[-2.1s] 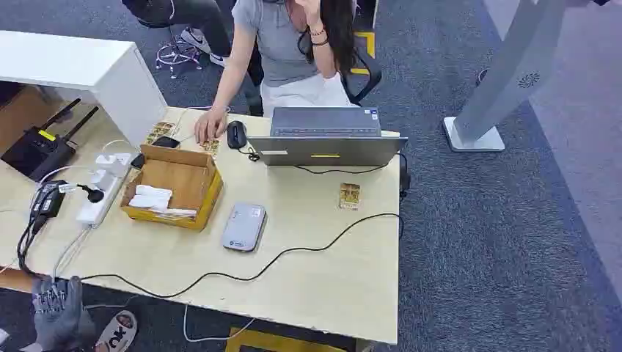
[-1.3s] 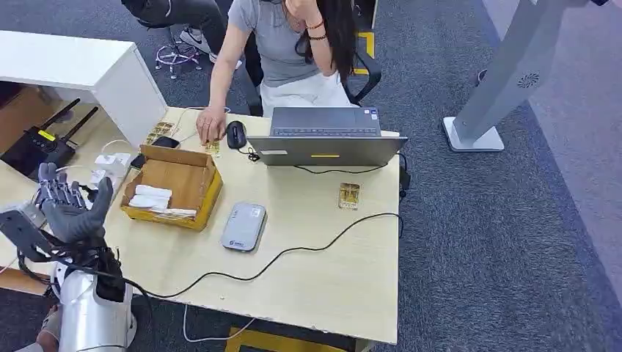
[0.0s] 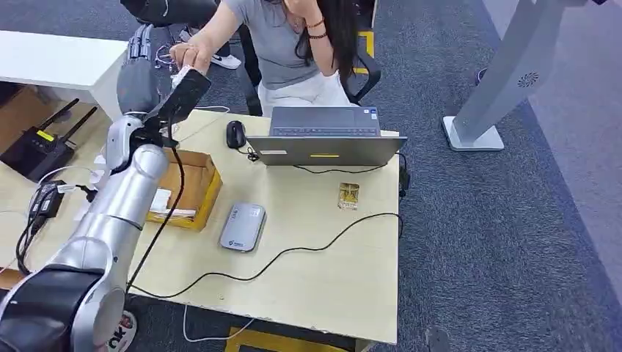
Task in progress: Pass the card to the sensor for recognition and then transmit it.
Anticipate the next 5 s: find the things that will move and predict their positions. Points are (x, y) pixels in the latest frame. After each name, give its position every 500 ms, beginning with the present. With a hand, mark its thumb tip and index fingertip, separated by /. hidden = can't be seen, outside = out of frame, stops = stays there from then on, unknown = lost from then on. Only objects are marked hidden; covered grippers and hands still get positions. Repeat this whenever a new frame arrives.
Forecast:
gold patterned card: (181, 74) (176, 64) (169, 47) (178, 57) (197, 86) (215, 131) (230, 166) (242, 188) (249, 203) (246, 213) (244, 199)
left robot hand: (173, 80)/(149, 25) (172, 55)/(157, 4) (172, 52)/(163, 36) (178, 63)/(168, 47) (196, 90)/(186, 75) (214, 135)/(209, 121) (230, 170)/(228, 155) (241, 191)/(241, 177) (247, 206)/(249, 193) (245, 216)/(247, 203) (243, 204)/(244, 190)
seated woman's hand, left in image: (188, 68)/(178, 67) (186, 57)/(177, 56) (185, 63)/(180, 58) (212, 118)/(205, 124) (209, 146)/(202, 150) (207, 145)/(198, 149) stops
seated woman's hand, right in image: (288, 5)/(289, 0) (291, 4)/(293, 0) (296, 3)/(299, 0) (308, 3)/(313, 0) (297, 5)/(300, 0) (294, 7)/(296, 0) (291, 9)/(293, 0) stops
background person's hand: outside outside outside (165, 24)/(160, 31) (154, 45)/(148, 50) stops

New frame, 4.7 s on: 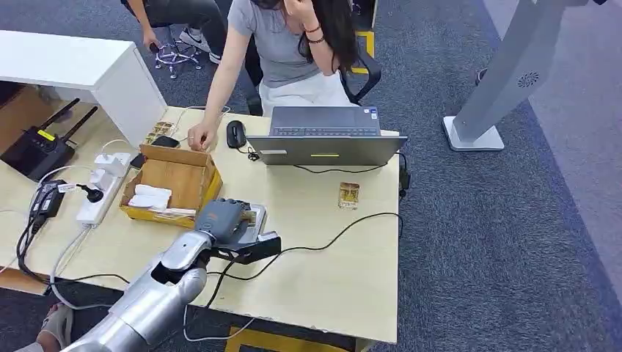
gold patterned card: (245, 217) (244, 188) (210, 138) (175, 89) (169, 80) hidden (198, 142) stops
left robot hand: (244, 221)/(246, 207) (243, 193)/(242, 179) (209, 144)/(205, 129) (174, 95)/(167, 79) (165, 88)/(147, 48) (188, 120)/(159, 54) (186, 163)/(152, 106) (188, 201)/(162, 145) (191, 235)/(173, 180) (188, 236)/(177, 180) (185, 229)/(175, 174)
seated woman's hand, left in image: (204, 148)/(196, 150) (204, 148)/(196, 150) (190, 113)/(184, 119) (175, 79)/(172, 87) (170, 73)/(171, 84) (195, 131)/(193, 137) (199, 136)/(191, 133) (199, 136)/(191, 133) (199, 136)/(191, 133) (200, 137)/(193, 133) (204, 139)/(195, 134)
seated woman's hand, right in image: (286, 8)/(288, 0) (289, 5)/(291, 0) (287, 4)/(289, 0) (285, 3)/(288, 0) (286, 4)/(289, 0) (294, 6)/(296, 0) (301, 5)/(305, 0) (301, 6)/(307, 0) (301, 7)/(308, 0) (291, 25)/(292, 25) (285, 77)/(280, 82)

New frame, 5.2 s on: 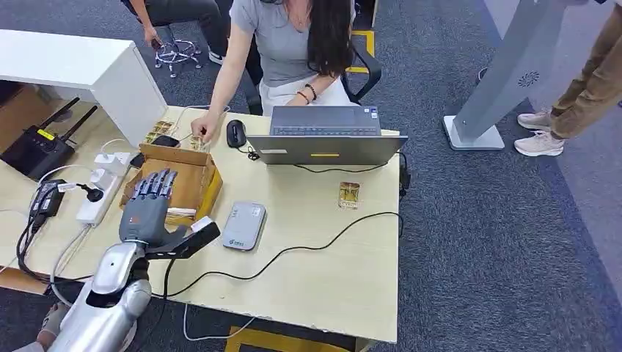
gold patterned card: hidden hidden hidden hidden hidden hidden hidden (174, 197) (167, 151) (158, 96) (135, 73)
left robot hand: (185, 228)/(175, 172) (183, 230)/(174, 174) (182, 229)/(172, 174) (180, 228)/(171, 174) (179, 228)/(169, 175) (177, 223)/(169, 181) (174, 215)/(171, 192) (168, 197)/(168, 184) (161, 151)/(157, 135) (153, 95)/(145, 80) (129, 71)/(122, 54)
seated woman's hand, left in image: (205, 140)/(196, 135) (209, 143)/(199, 139) (210, 146)/(197, 144) (210, 147)/(194, 147) (211, 147)/(194, 148) (211, 147)/(195, 148) (211, 146)/(196, 148) (210, 143)/(197, 145) (201, 123)/(193, 128) (170, 91)/(171, 101) (149, 68)/(151, 79)
background person's hand: (160, 41)/(155, 47) (160, 41)/(155, 47) (160, 41)/(154, 47) (159, 41)/(154, 47) (158, 41)/(152, 47) (157, 42)/(151, 48) (155, 43)/(149, 48) (154, 42)/(148, 48) (155, 40)/(149, 46) (153, 36)/(146, 42) (150, 19)/(143, 26)

